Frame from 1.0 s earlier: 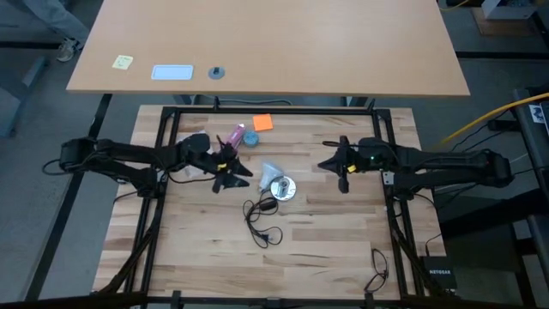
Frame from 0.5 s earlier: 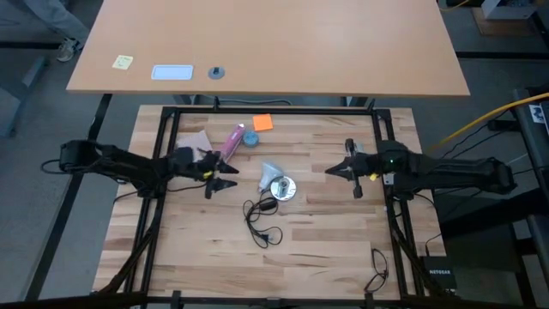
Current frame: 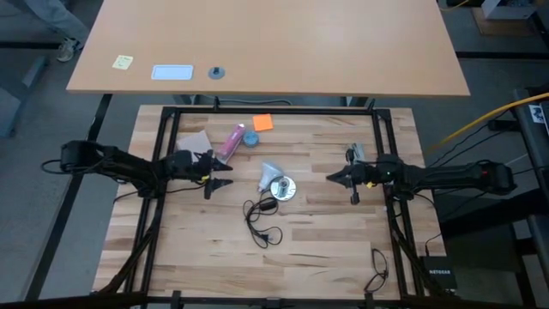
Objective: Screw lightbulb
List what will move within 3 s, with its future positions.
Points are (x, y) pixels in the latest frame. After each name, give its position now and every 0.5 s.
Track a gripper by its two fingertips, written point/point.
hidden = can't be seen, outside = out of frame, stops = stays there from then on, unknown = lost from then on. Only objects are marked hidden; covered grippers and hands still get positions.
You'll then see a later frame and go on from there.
robot's left gripper: (234, 170)/(234, 181) (227, 179)/(228, 189) (223, 179)/(224, 189) (218, 170)/(218, 181) (212, 161)/(211, 174) stops
robot's right gripper: (327, 178)/(327, 178) (327, 181)/(327, 181) (331, 180)/(331, 180) (337, 176)/(337, 176) stops

